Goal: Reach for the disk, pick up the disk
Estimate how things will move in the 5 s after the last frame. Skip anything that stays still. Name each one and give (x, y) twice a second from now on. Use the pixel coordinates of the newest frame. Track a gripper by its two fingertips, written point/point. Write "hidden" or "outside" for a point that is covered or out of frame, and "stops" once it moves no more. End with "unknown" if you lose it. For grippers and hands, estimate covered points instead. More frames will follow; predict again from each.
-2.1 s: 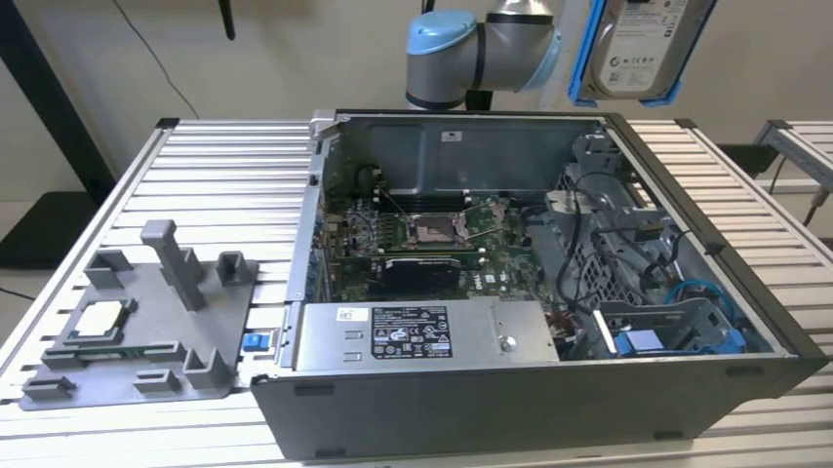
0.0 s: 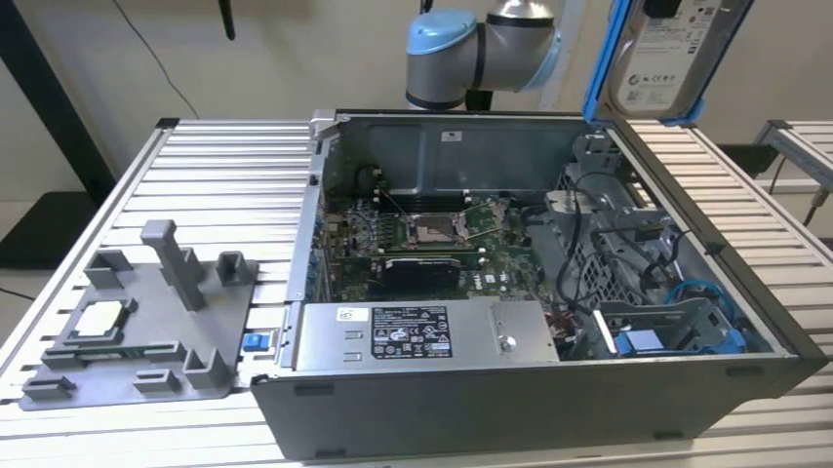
hard disk in blue caddy: (668, 45) (679, 55) (691, 65) (703, 77) (712, 93) (721, 110) (730, 127) (739, 144) (739, 154) (737, 162) (734, 171)
gripper: (653, 13)/(653, 13) (664, 21)/(664, 21) (678, 31)/(678, 31) (689, 42)/(689, 42) (696, 56)/(696, 56) (706, 72)/(706, 72) (719, 94)/(719, 94) (729, 121)/(729, 121) (729, 141)/(729, 141) (725, 153)/(725, 153) (725, 153)/(725, 153)

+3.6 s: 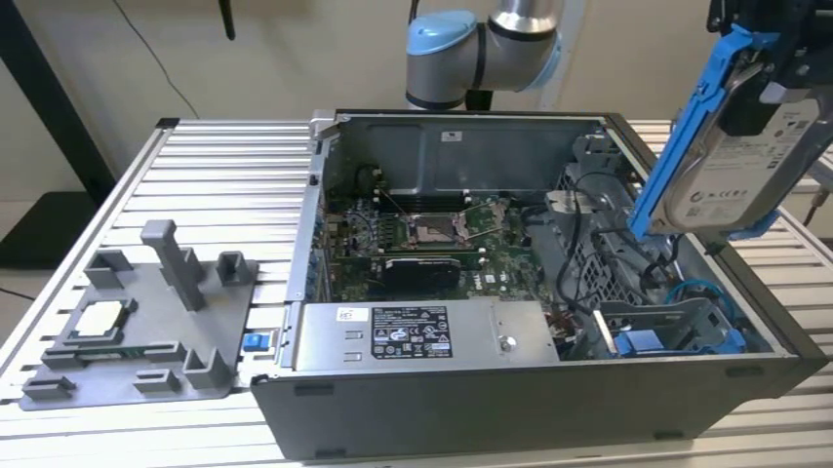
hard disk in blue caddy: (741, 147) (738, 156) (736, 164) (734, 173) (730, 181) (726, 191) (722, 203) (719, 218) (715, 234) (710, 243) (709, 248)
gripper: (729, 125)/(729, 125) (728, 145)/(728, 145) (725, 153)/(725, 153) (725, 154)/(725, 154) (720, 160)/(720, 160) (713, 171)/(713, 171) (708, 184)/(708, 184) (709, 202)/(709, 202) (707, 217)/(707, 217) (701, 225)/(701, 225) (700, 227)/(700, 227)

